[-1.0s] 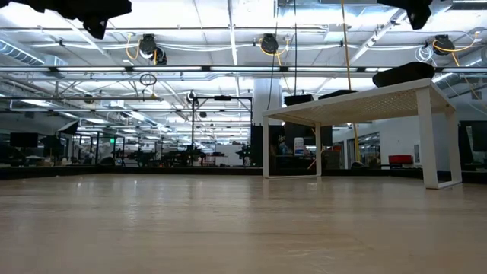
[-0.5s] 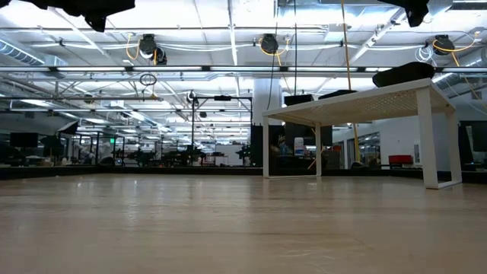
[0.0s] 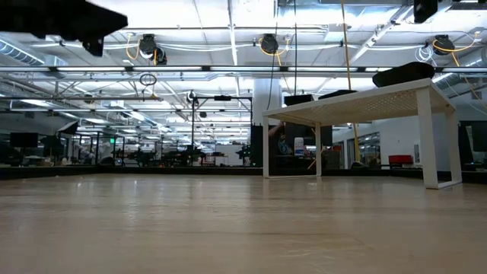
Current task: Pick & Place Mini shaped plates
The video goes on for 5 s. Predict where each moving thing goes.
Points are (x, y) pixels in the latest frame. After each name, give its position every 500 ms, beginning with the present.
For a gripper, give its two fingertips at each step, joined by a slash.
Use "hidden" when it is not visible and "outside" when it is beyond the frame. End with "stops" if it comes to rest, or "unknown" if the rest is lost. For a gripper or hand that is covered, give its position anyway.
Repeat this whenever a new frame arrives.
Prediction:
black mini shaped plate: (403, 76) (403, 73) (394, 73) (370, 78) stops
robot's left gripper: (130, 20)/(128, 18) (124, 54)/(122, 52) stops
robot's right gripper: outside outside/(390, 11) (414, 17)/(397, 29) outside/(426, 15) (424, 44)/(403, 57) outside/(441, 13) outside outside outside outside outside

